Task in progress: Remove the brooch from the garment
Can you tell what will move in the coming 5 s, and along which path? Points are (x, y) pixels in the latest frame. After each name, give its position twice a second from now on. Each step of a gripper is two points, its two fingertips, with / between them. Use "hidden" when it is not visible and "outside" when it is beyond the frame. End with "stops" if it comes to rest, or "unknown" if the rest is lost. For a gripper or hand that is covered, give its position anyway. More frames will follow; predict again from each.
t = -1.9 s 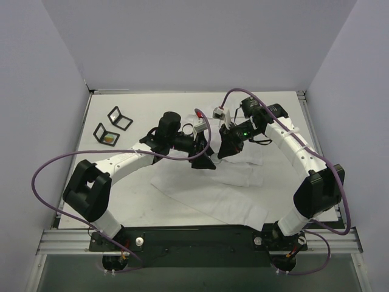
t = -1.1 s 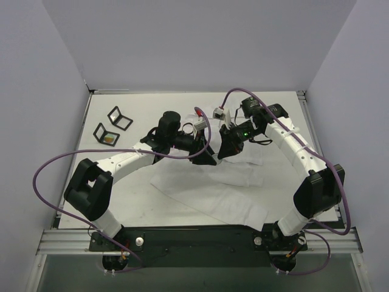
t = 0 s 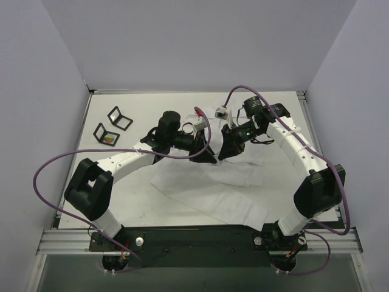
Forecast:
robot's left gripper: (217, 158)/(217, 161) (217, 159)/(217, 161) (217, 160)/(217, 162) (218, 161)/(218, 163) (219, 162)/(219, 164) (219, 161)/(219, 162) (219, 162)/(220, 163) (219, 162)/(219, 163) (218, 164)/(218, 166) (219, 166)/(220, 173) (217, 163)/(217, 173)

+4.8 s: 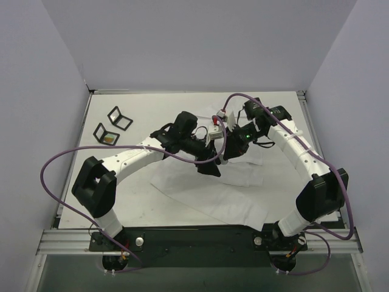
round white brooch: (223, 159) (220, 157) (217, 155) (217, 155) (218, 152) stops
robot's left gripper: (221, 164)/(221, 175) (212, 155)/(211, 165) (217, 149)/(215, 159) (220, 152)/(218, 157) (221, 154)/(220, 158) (221, 152)/(220, 155) stops
robot's right gripper: (224, 158)/(224, 157) (221, 154)/(221, 153) (220, 154)/(220, 153) (221, 152)/(221, 152) stops

